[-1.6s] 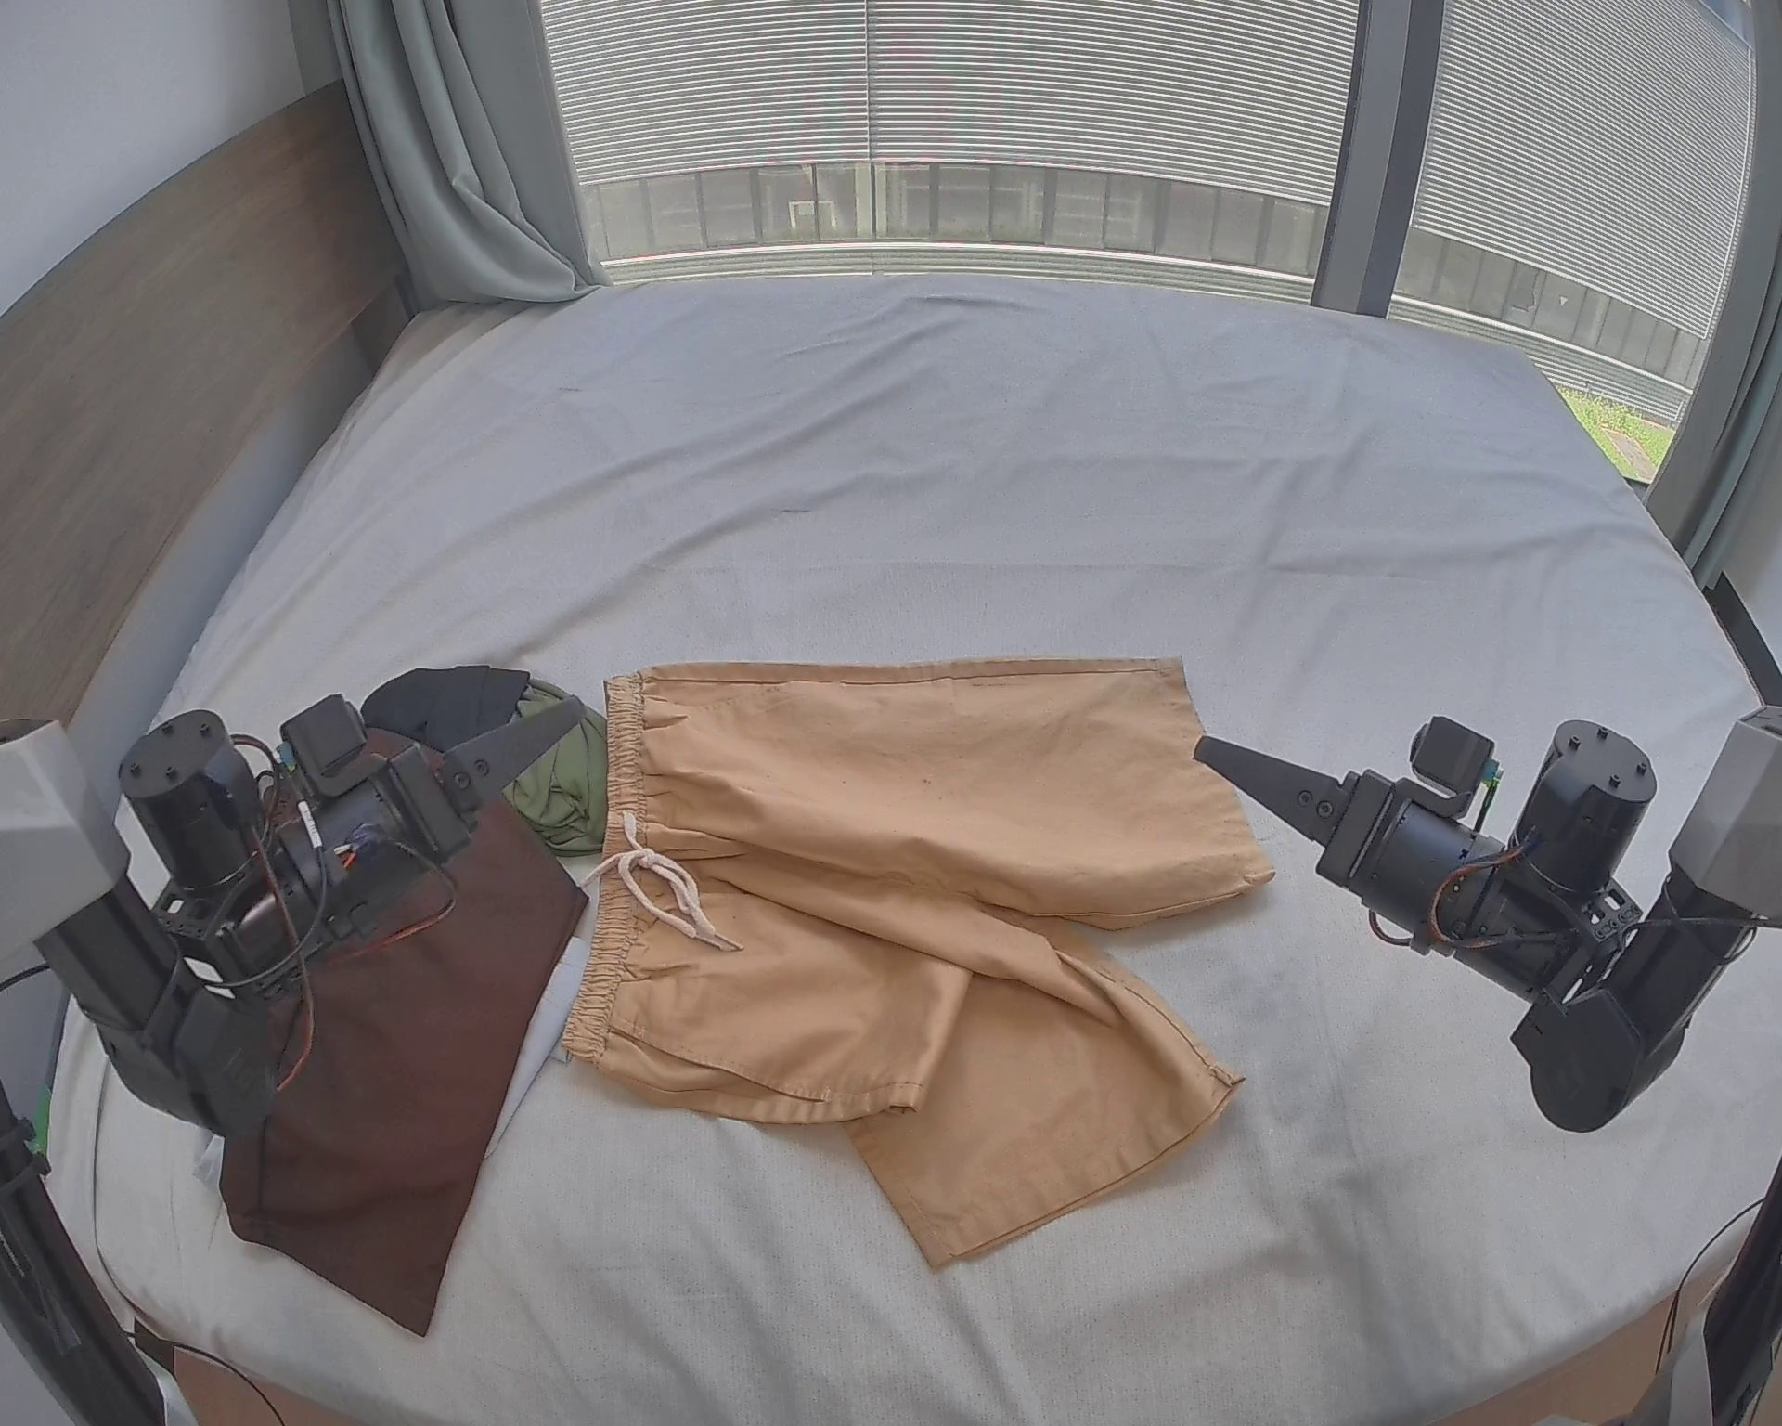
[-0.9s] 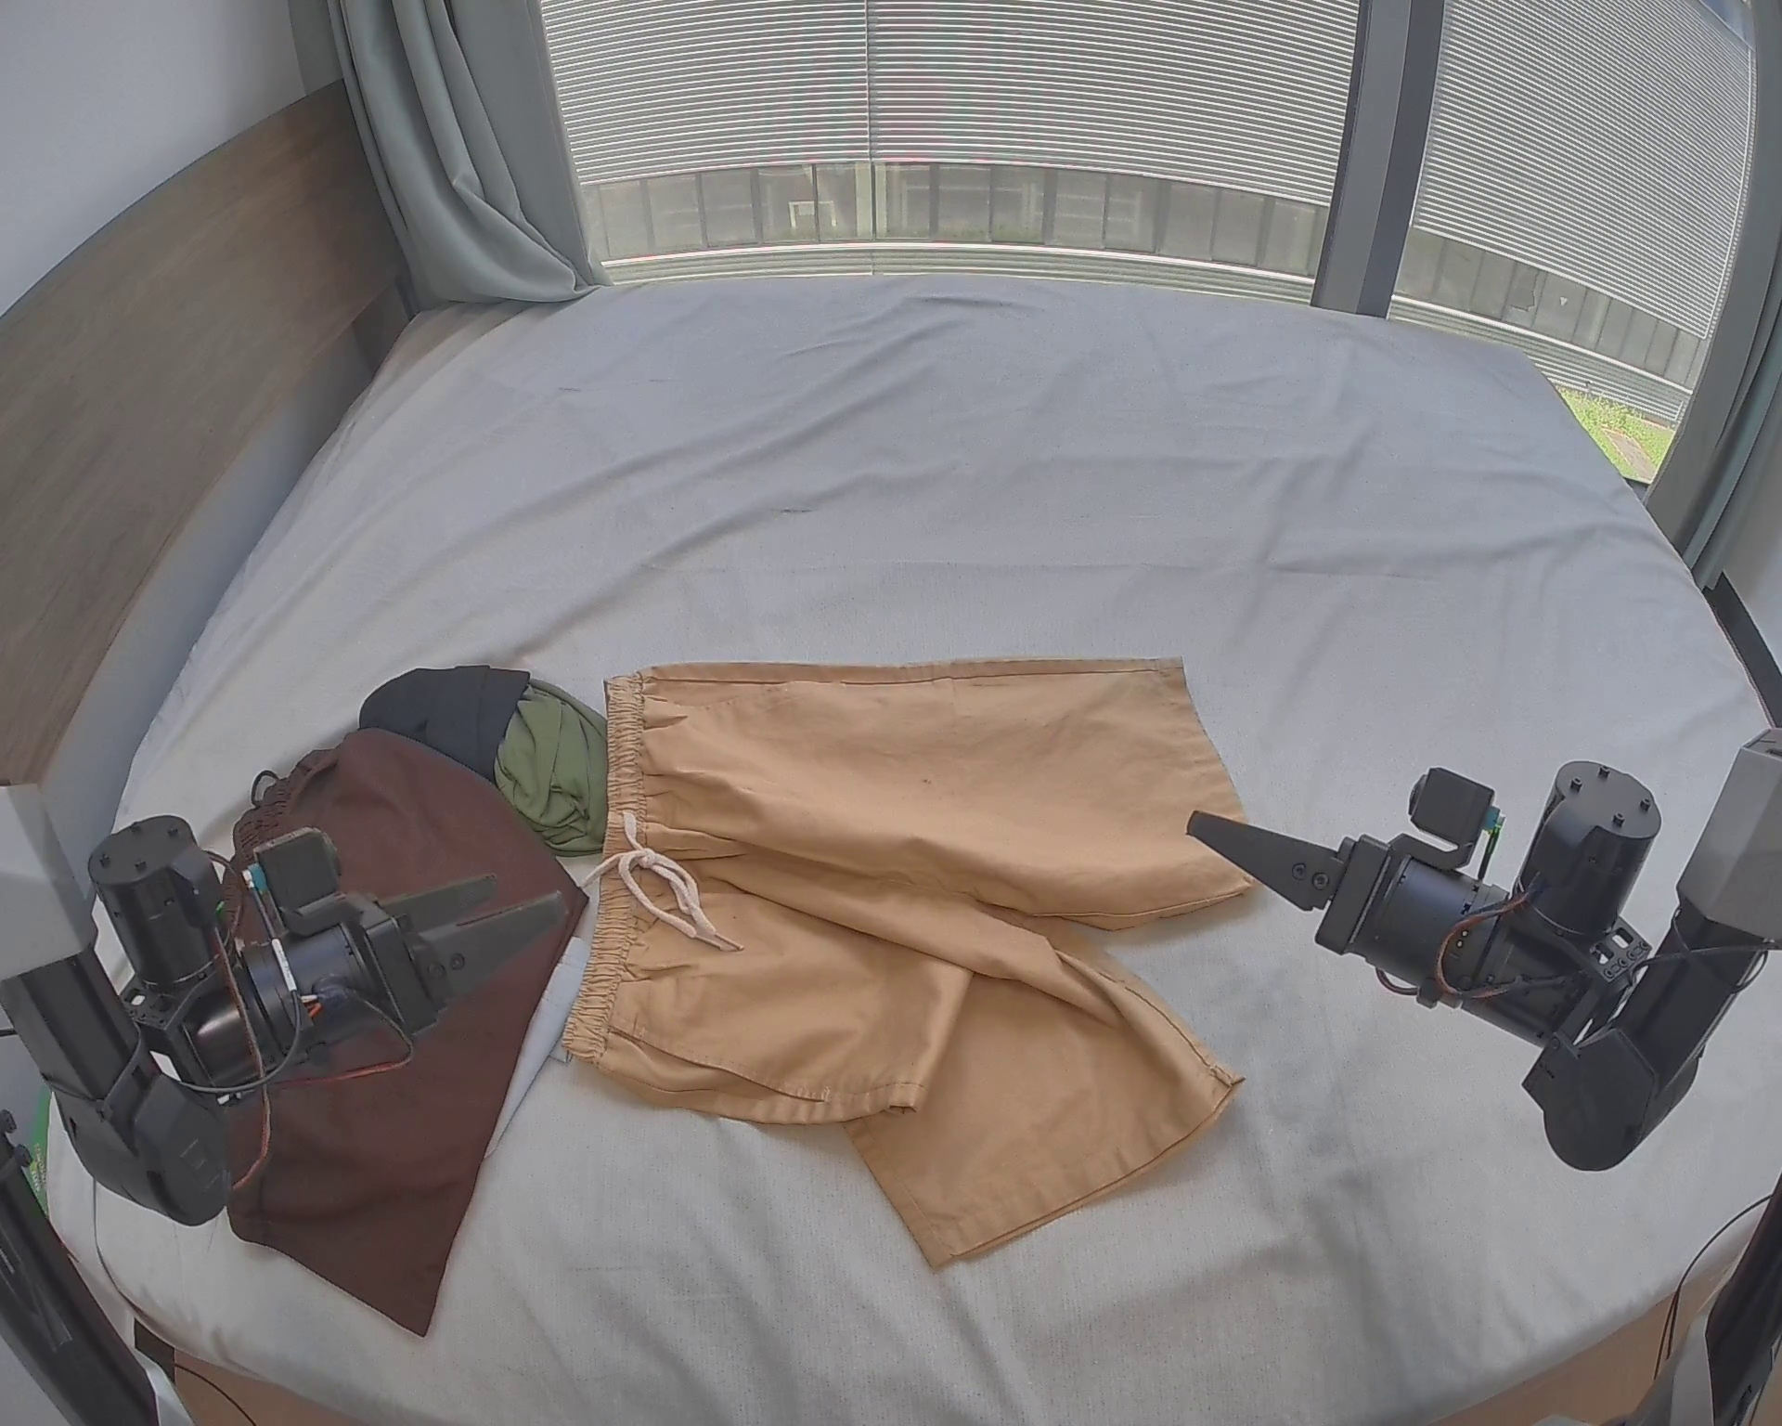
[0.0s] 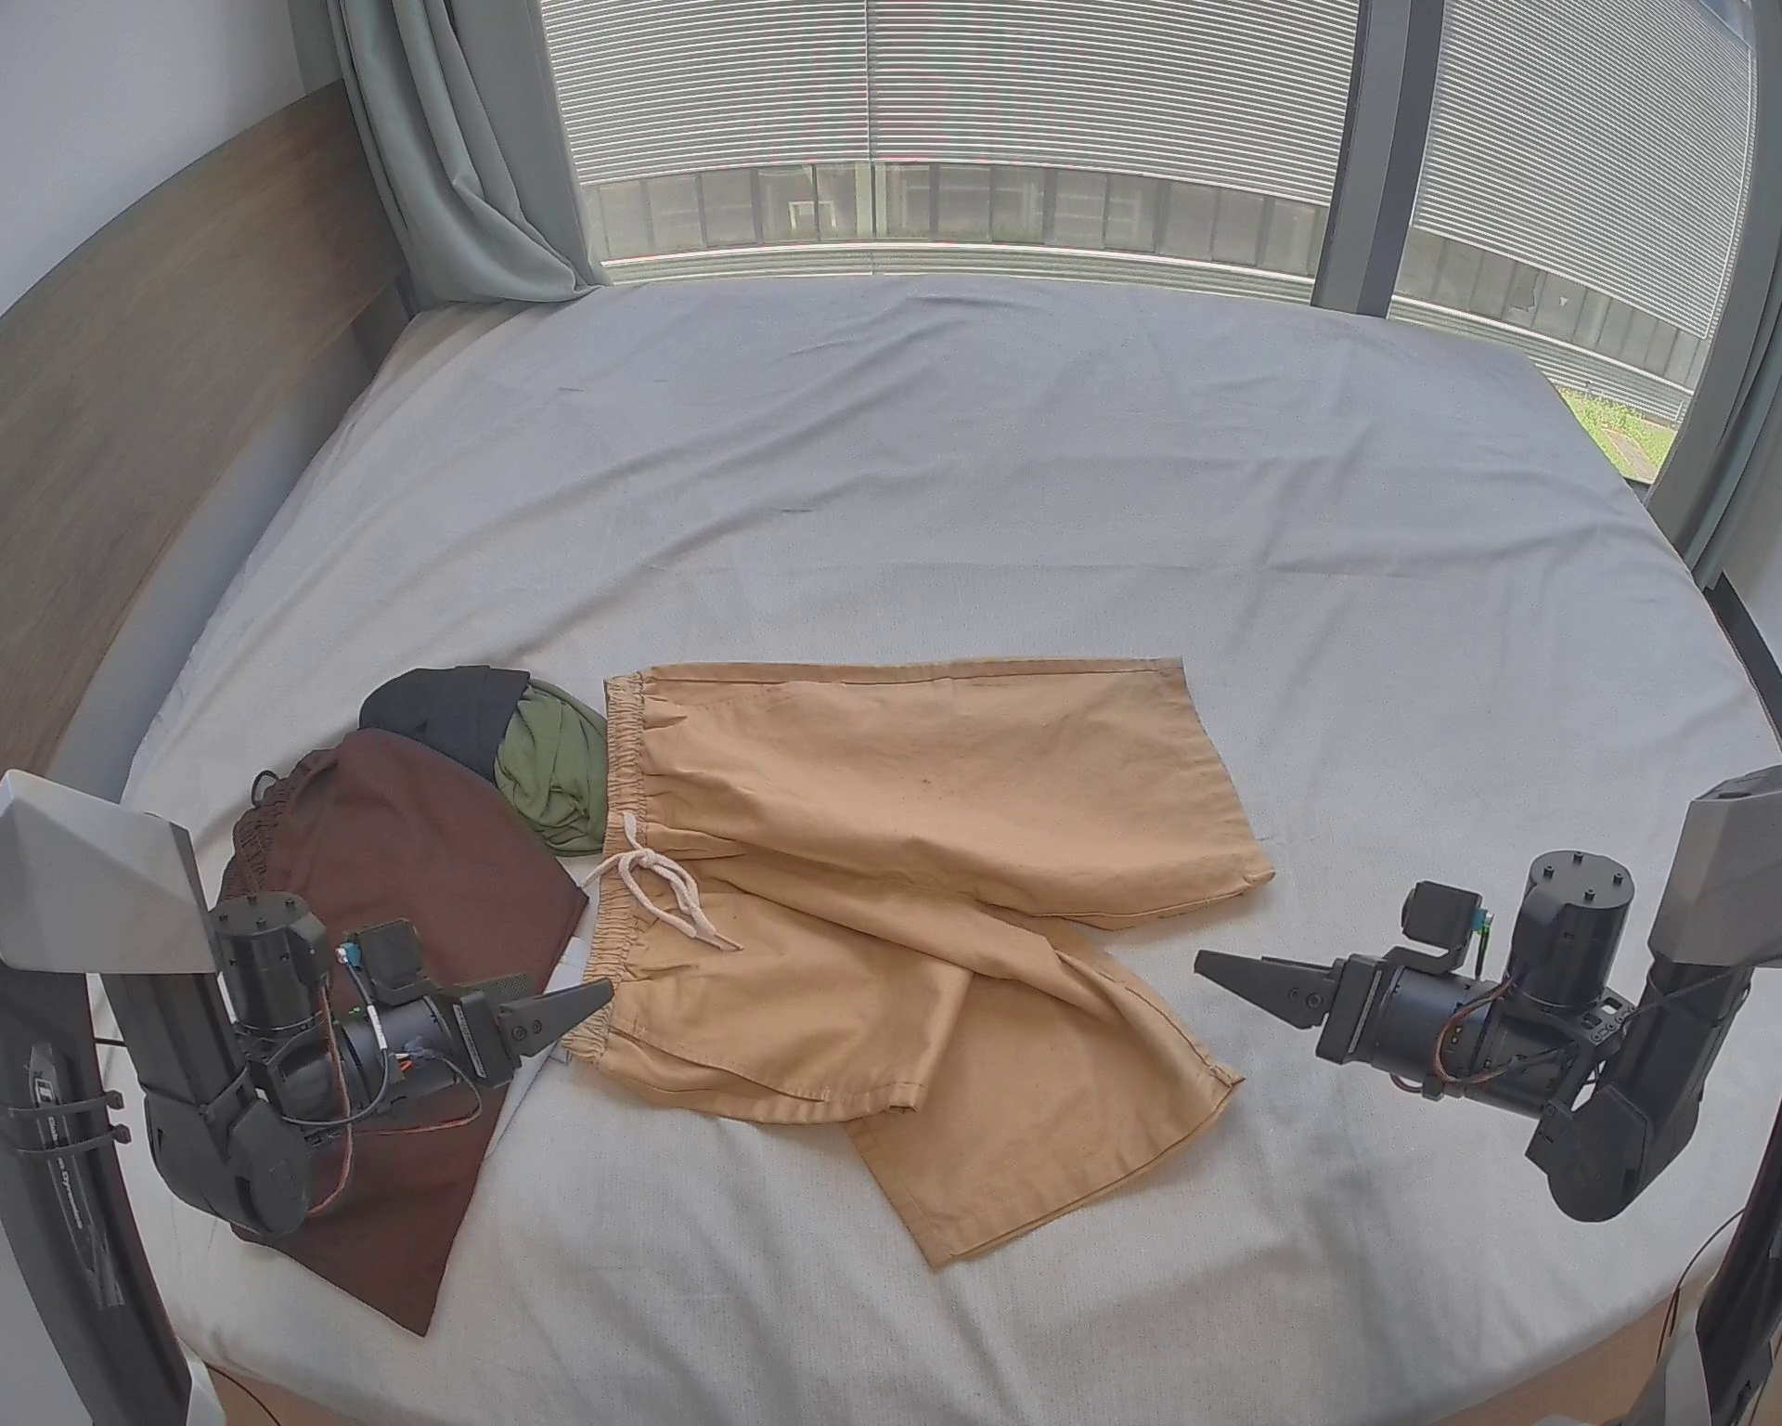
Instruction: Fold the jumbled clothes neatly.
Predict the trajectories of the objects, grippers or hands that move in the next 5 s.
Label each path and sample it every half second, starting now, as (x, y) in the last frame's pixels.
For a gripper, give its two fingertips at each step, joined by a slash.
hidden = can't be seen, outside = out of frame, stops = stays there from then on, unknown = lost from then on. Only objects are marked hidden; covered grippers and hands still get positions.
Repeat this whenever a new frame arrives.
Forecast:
robot's right gripper: (1202, 955)/(1263, 959) (1204, 1036)/(1271, 1046) (1199, 1048)/(1258, 1084) (1199, 1061)/(1225, 1079) (1229, 1040)/(1232, 1042) (1272, 967)/(1275, 969) (1271, 897)/(1274, 899) (1255, 892)/(1260, 895) (1223, 936)/(1290, 950) (1179, 1080)/(1250, 1073) (1141, 1146)/(1216, 1134)

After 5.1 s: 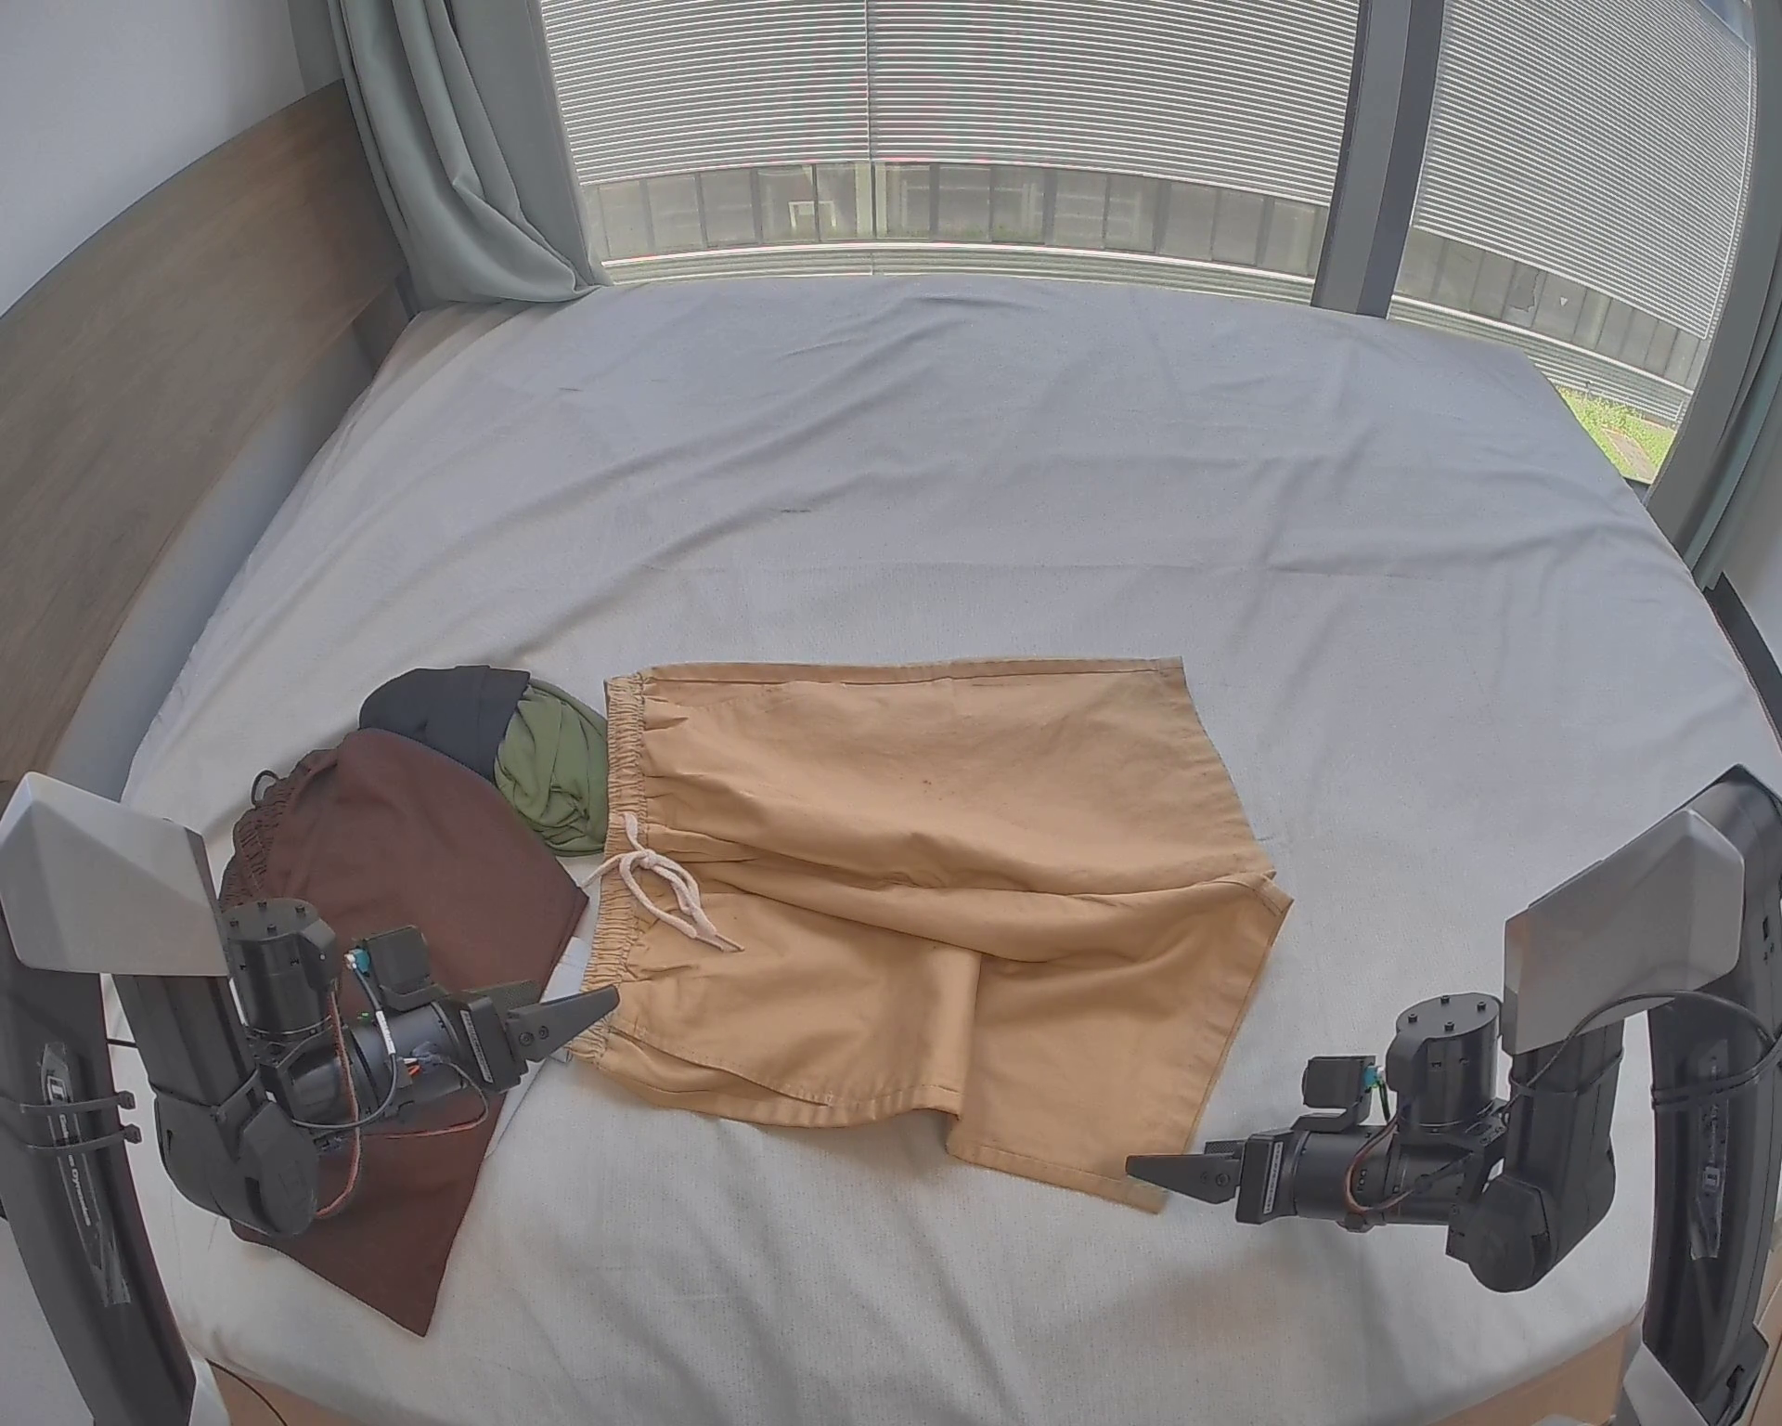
tan drawstring shorts: (927, 902) (930, 904) (933, 906) (936, 908) (937, 910) (938, 911) (938, 911) (939, 923) (941, 951) (941, 968) (941, 969)
robot's left gripper: (538, 988)/(614, 998) (539, 988)/(615, 998) (540, 989)/(616, 999) (544, 986)/(619, 996) (553, 993)/(627, 1002) (565, 1023)/(639, 1029) (594, 1033)/(655, 1032) (611, 1046)/(617, 1046) (589, 1105)/(595, 1107) (579, 1130)/(585, 1132) (548, 1119)/(625, 1149)
robot's right gripper: (1132, 1159)/(1208, 1146) (1096, 1168)/(1173, 1164) (1139, 1162)/(1142, 1162) (1229, 1136)/(1232, 1136) (1248, 1128)/(1252, 1128) (1246, 1128)/(1250, 1128) (1246, 1127)/(1250, 1127) (1254, 1148)/(1258, 1147) (1280, 1187)/(1284, 1185) (1287, 1202)/(1291, 1200) (1245, 1220)/(1324, 1188)

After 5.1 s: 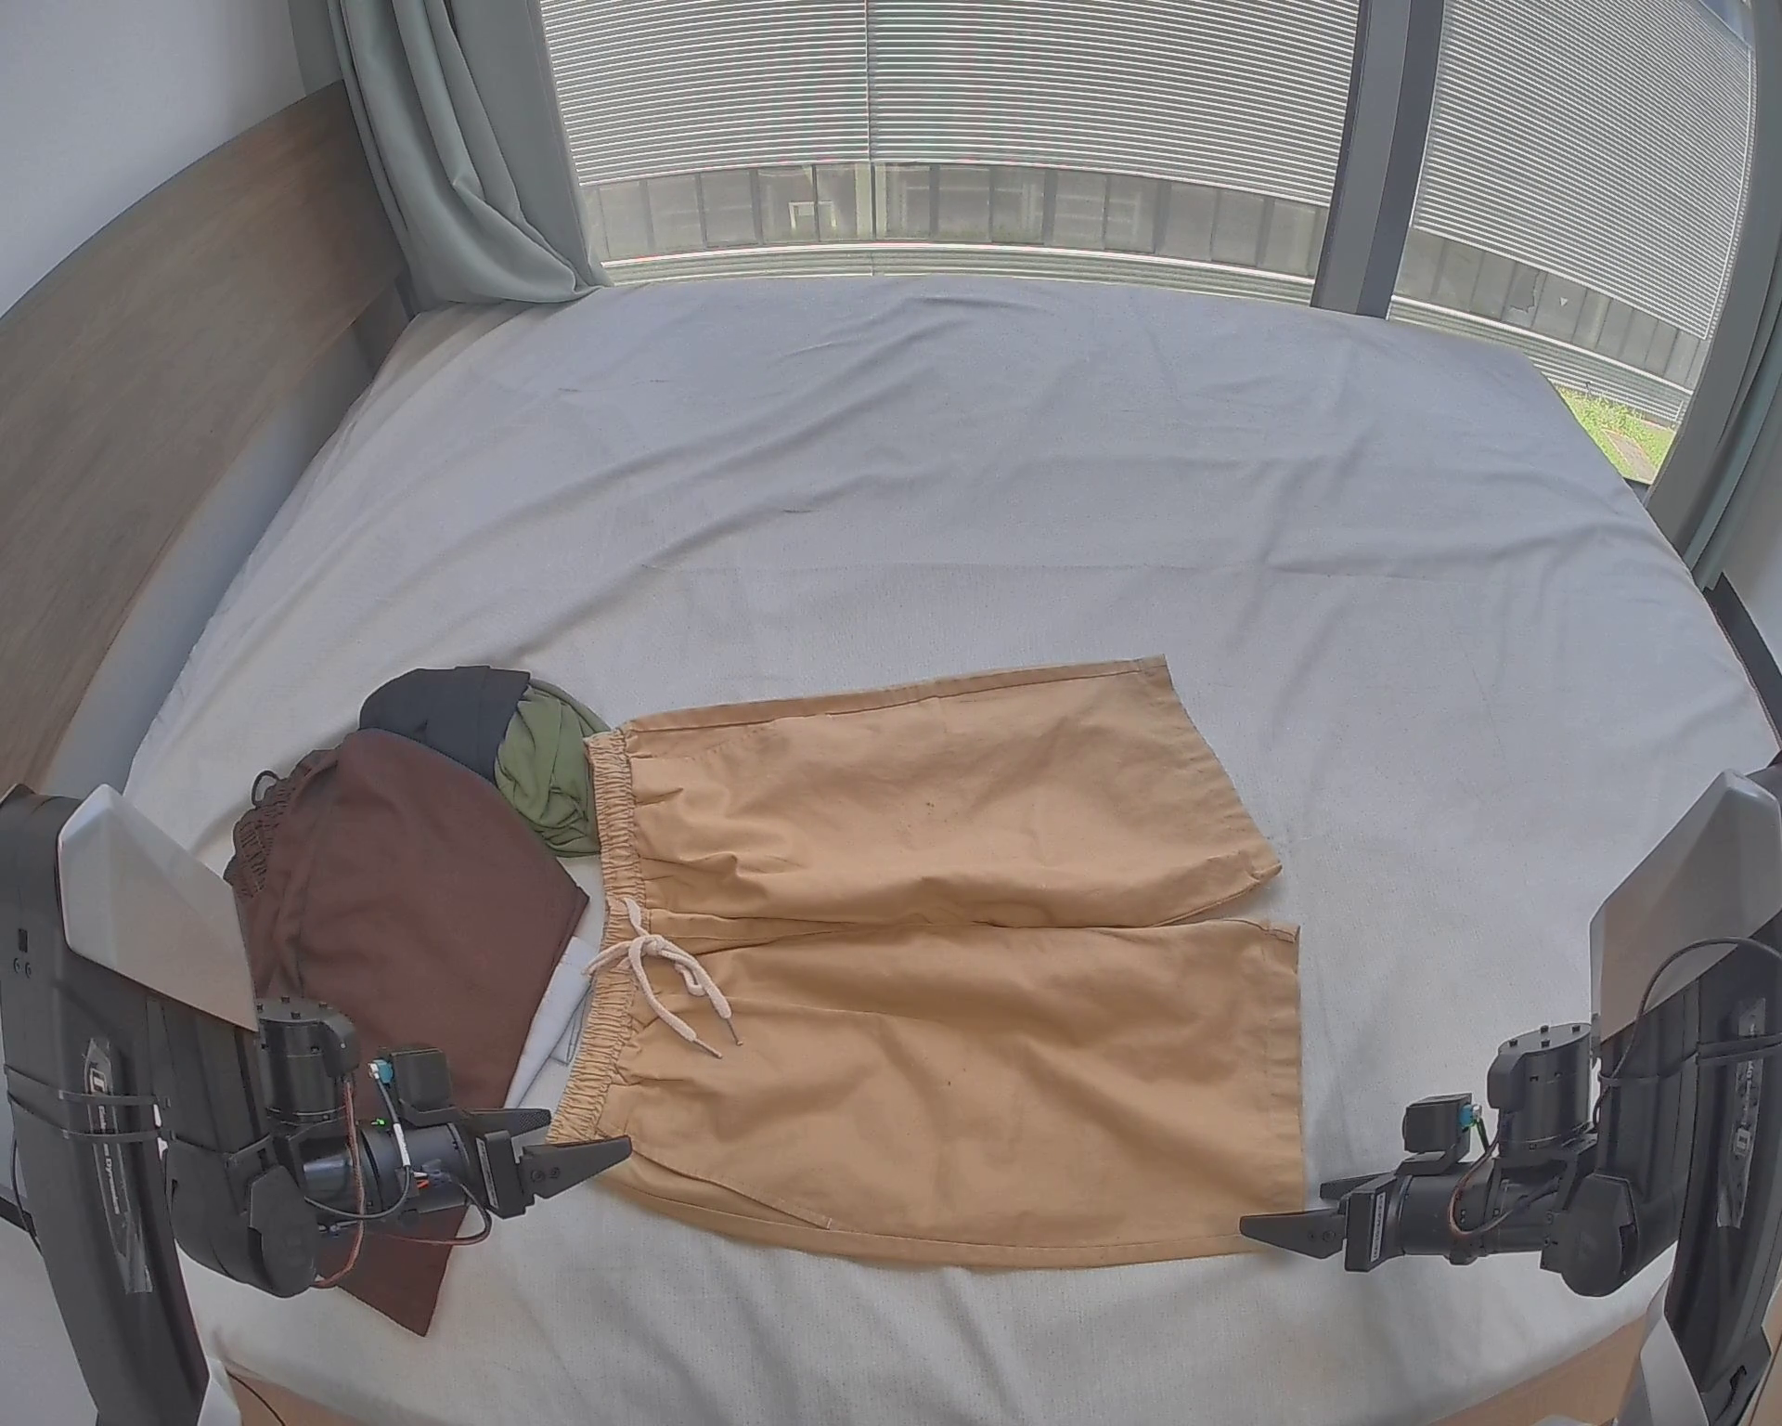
robot's left gripper: (549, 1119)/(625, 1148) (558, 1125)/(634, 1153) (593, 1136)/(599, 1139) (597, 1129)/(603, 1132) (596, 1134)/(602, 1137) (581, 1178)/(587, 1181) (568, 1225)/(574, 1229) (574, 1185)/(580, 1188) (585, 1100)/(590, 1103) (582, 1053)/(587, 1055) (575, 1011)/(581, 1012)
robot's right gripper: (1245, 1220)/(1324, 1188) (1243, 1222)/(1322, 1189) (1233, 1230)/(1308, 1195) (1237, 1236)/(1292, 1210) (1263, 1229)/(1267, 1227) (1286, 1235)/(1290, 1232) (1305, 1248)/(1309, 1244) (1303, 1189)/(1306, 1186) (1290, 1145)/(1293, 1142) (1304, 1089)/(1307, 1087) (1313, 1016)/(1315, 1015)

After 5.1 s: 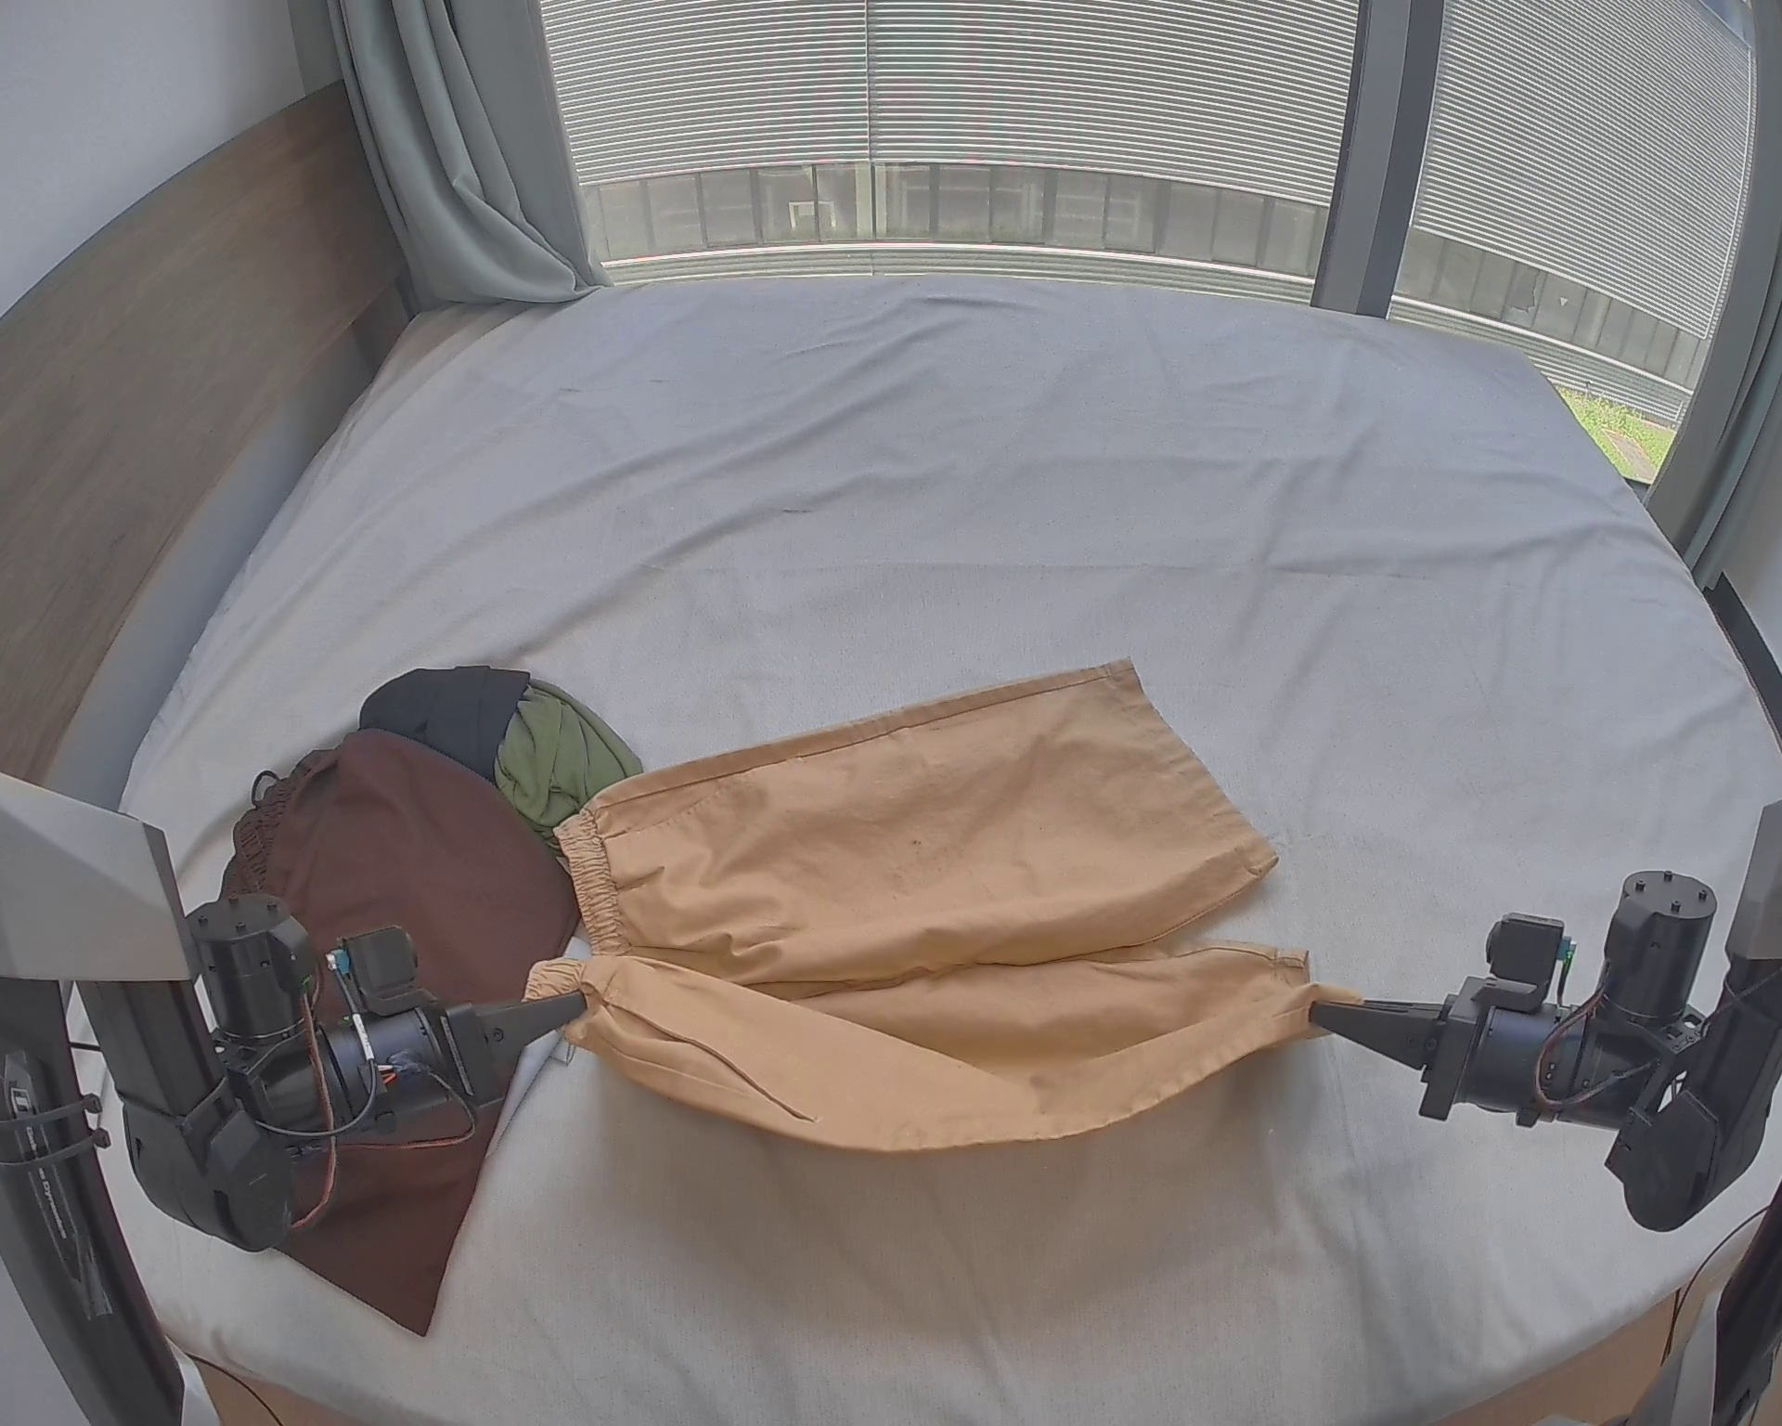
tan drawstring shorts: (936, 927) (936, 891) (940, 872) (946, 857) (943, 848) (939, 842) (936, 839) (929, 841) stops
robot's left gripper: (574, 1003)/(579, 1004) (565, 969)/(570, 970) (556, 933)/(562, 932) (554, 888)/(560, 886) (556, 861)/(561, 859) (564, 844)/(569, 841) (575, 844)/(580, 841) (587, 855)/(597, 849) (546, 855)/(614, 811) stops
robot's right gripper: (1315, 1007)/(1318, 1005) (1338, 951)/(1340, 949) (1336, 863)/(1338, 861) (1310, 744)/(1313, 744) (1278, 686)/(1281, 687) (1247, 648)/(1250, 649) (1207, 641)/(1209, 642) (1185, 651)/(1192, 653) (1132, 670)/(1188, 684) (1114, 705)/(1173, 717) (1098, 768)/(1162, 774)

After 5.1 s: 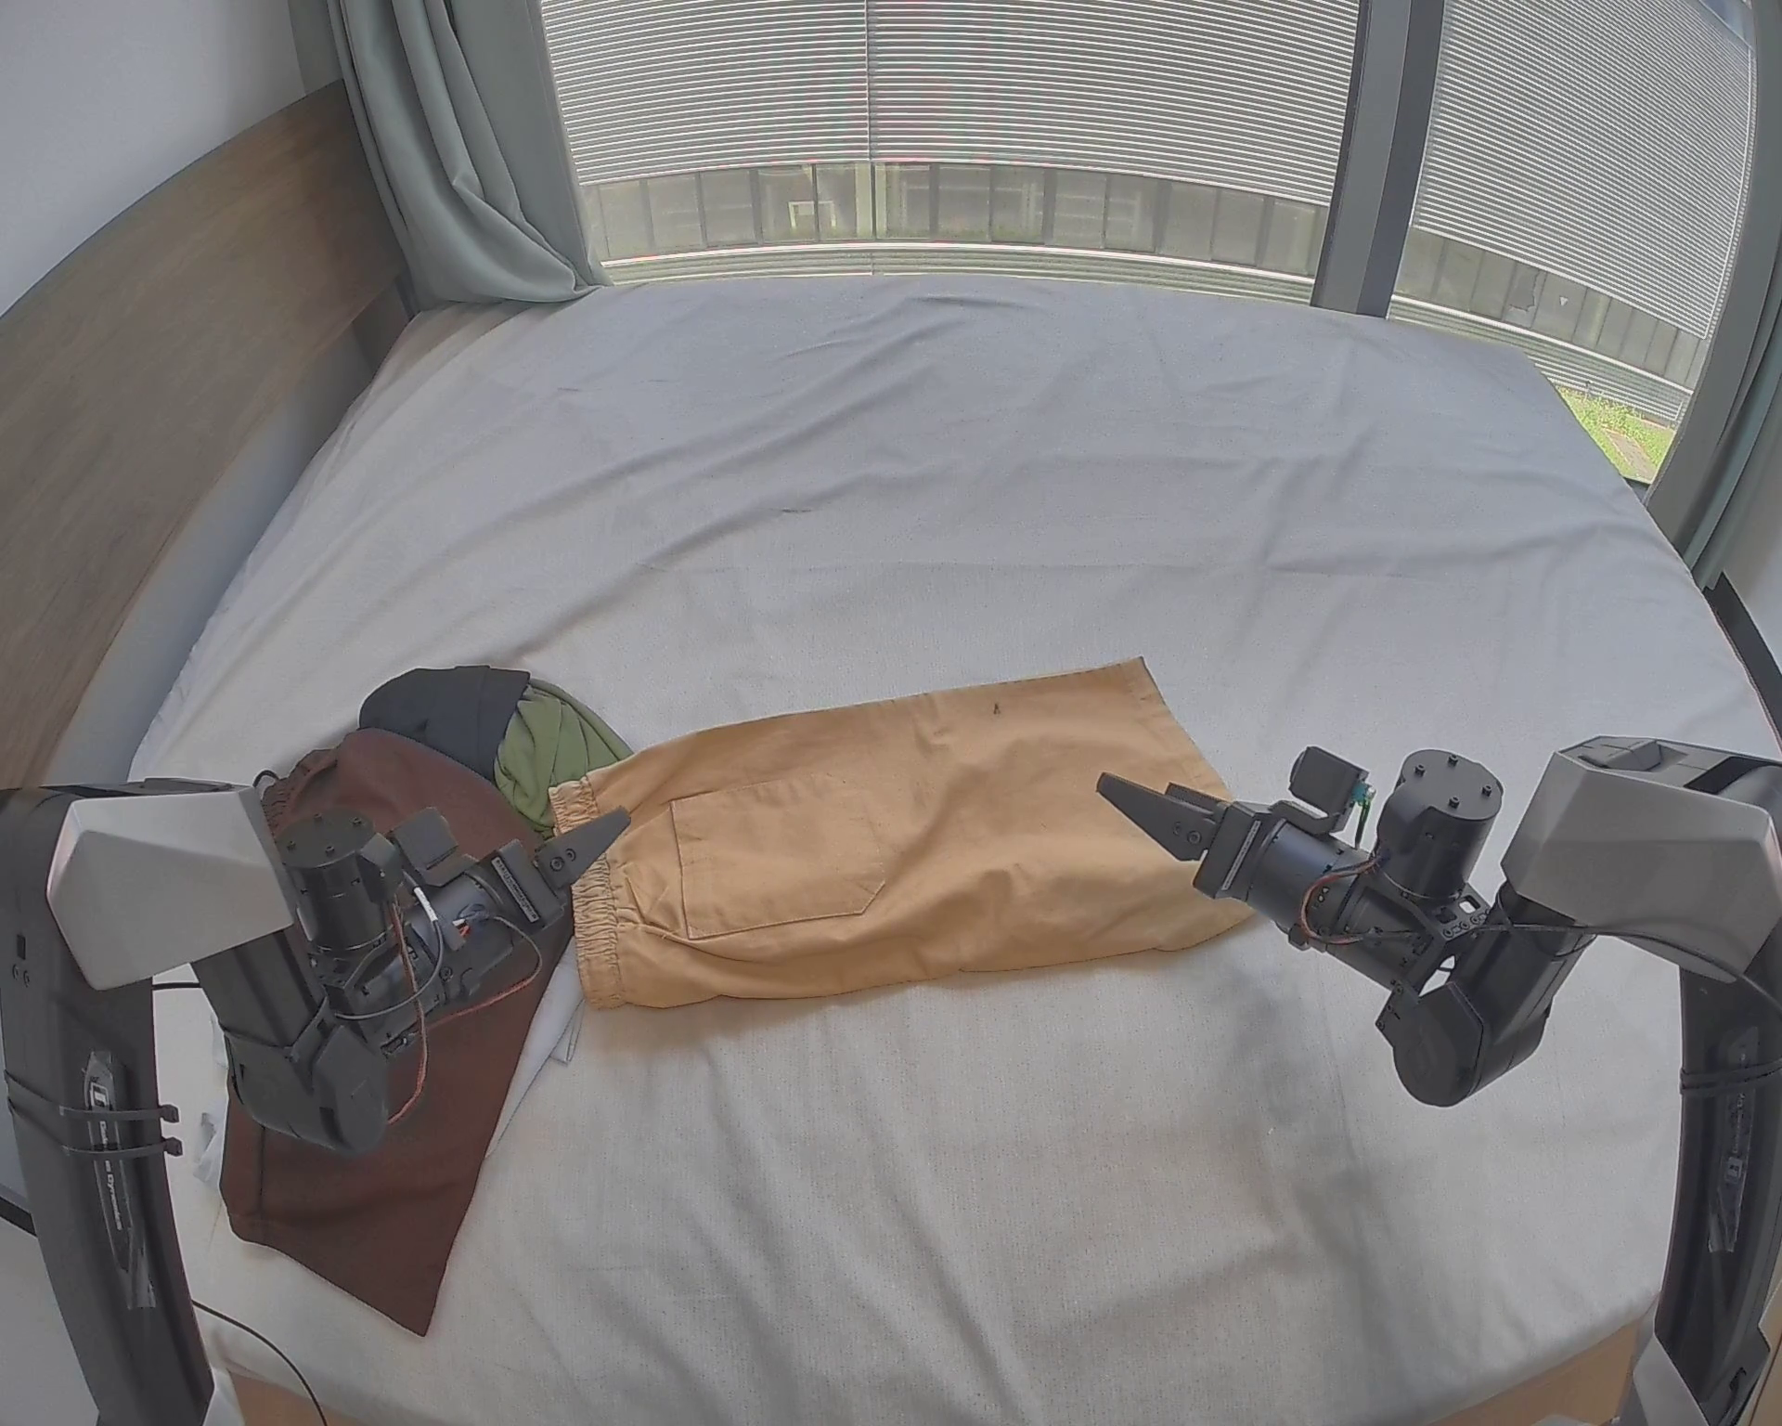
tan drawstring shorts: (919, 844) (919, 844) (919, 844) (919, 844) (919, 844) (919, 844) (919, 844) (923, 849) (942, 882) (972, 944) (1002, 1005)
robot's left gripper: (559, 861)/(626, 821) (572, 880)/(635, 844) (562, 851)/(629, 823) (555, 856)/(629, 839) (550, 852)/(623, 834) (547, 849)/(620, 831) (548, 850)/(621, 832) (549, 853)/(622, 835) (553, 852)/(628, 843) (568, 869)/(644, 874) (578, 876)/(653, 882)
robot's right gripper: (1106, 777)/(1171, 786) (1110, 805)/(1176, 815) (1089, 867)/(1157, 875) (1090, 930)/(1161, 942) (1077, 935)/(1148, 952) (1049, 883)/(1113, 918) (1041, 885)/(1103, 918) (1073, 924)/(1076, 926) (1089, 975)/(1092, 977) (1132, 1060)/(1136, 1061) (1163, 1131)/(1167, 1131)

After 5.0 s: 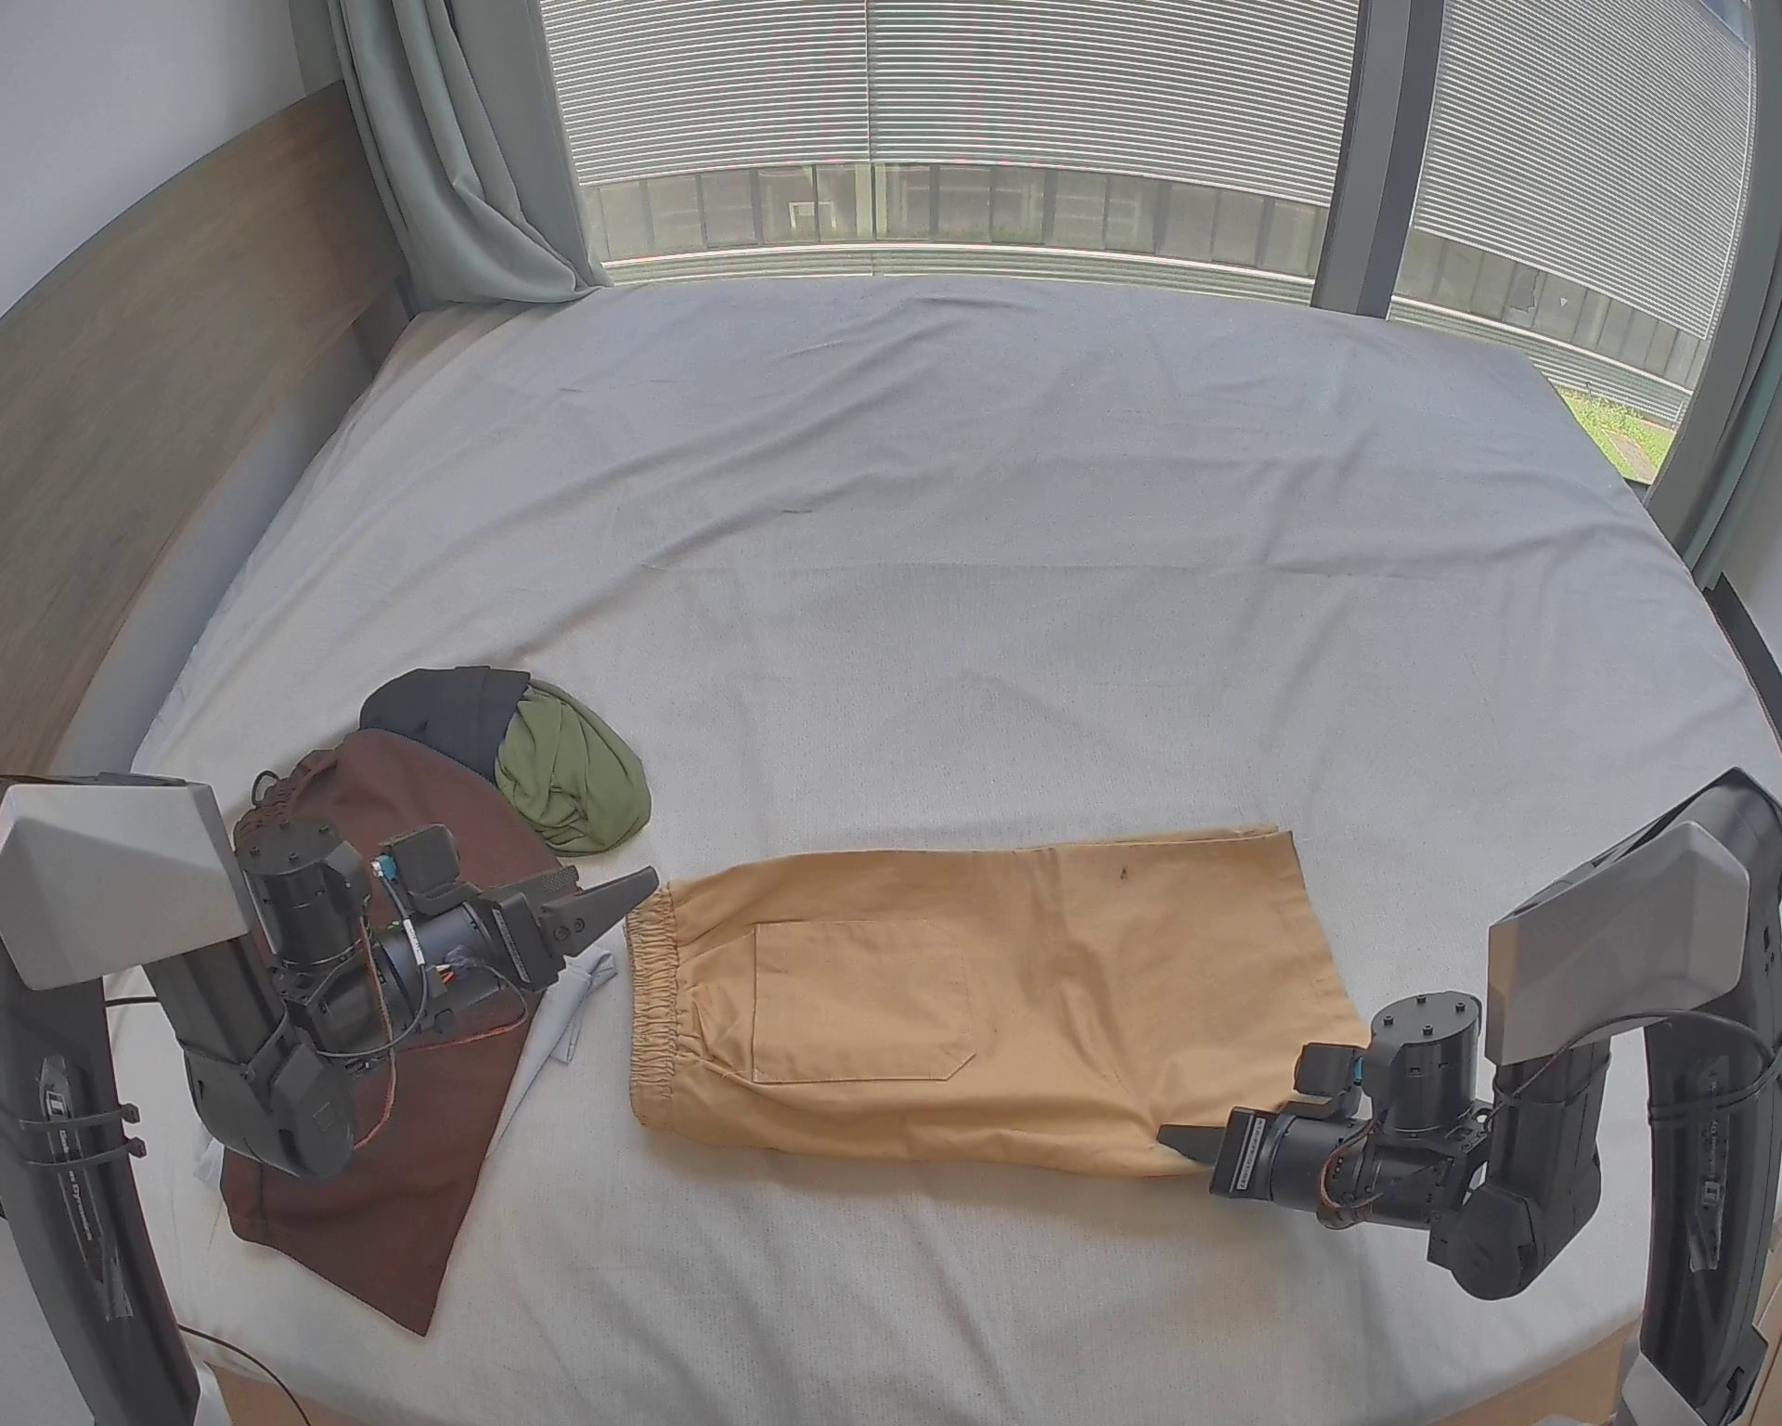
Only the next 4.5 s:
robot's left gripper: (578, 876)/(653, 882) (588, 880)/(664, 887) (588, 875)/(664, 882) (585, 867)/(661, 875) (590, 882)/(663, 895) (591, 902)/(662, 912) (611, 970)/(682, 976) (639, 1019)/(710, 1022) (655, 1044)/(727, 1042) (681, 1029)/(756, 1000)
robot's right gripper: (1163, 1131)/(1167, 1131) (1114, 1136)/(1195, 1143) (1118, 1198)/(1202, 1187) (1139, 1176)/(1209, 1148) (1152, 1069)/(1216, 1047) (1160, 1045)/(1223, 1027) (1149, 1062)/(1214, 1043) (1143, 1075)/(1209, 1056) stops

